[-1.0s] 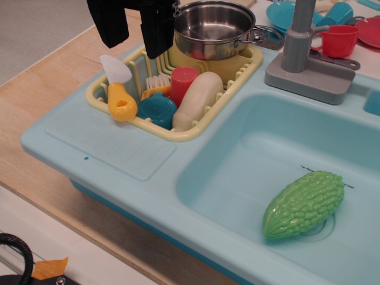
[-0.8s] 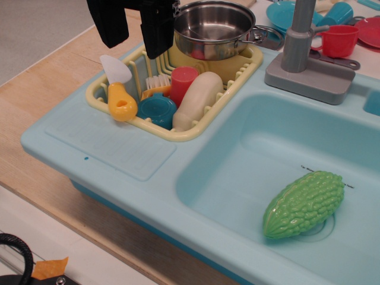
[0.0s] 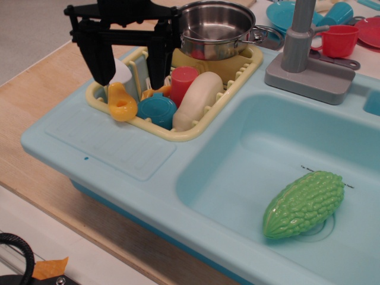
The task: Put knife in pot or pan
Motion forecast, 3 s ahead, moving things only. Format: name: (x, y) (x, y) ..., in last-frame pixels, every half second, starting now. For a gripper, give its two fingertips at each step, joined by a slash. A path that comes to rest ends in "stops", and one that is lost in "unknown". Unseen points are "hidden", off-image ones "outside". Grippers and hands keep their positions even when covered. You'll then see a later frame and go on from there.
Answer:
toy knife with yellow handle: (119, 90) (119, 90) (119, 90) (125, 90) (122, 75) (157, 22) (203, 1)
black robot gripper: (106, 83)/(157, 88) (98, 97)/(147, 99) (95, 105)/(142, 105) (104, 98)/(130, 102) (100, 83)/(126, 87) (125, 31)/(152, 36) outside

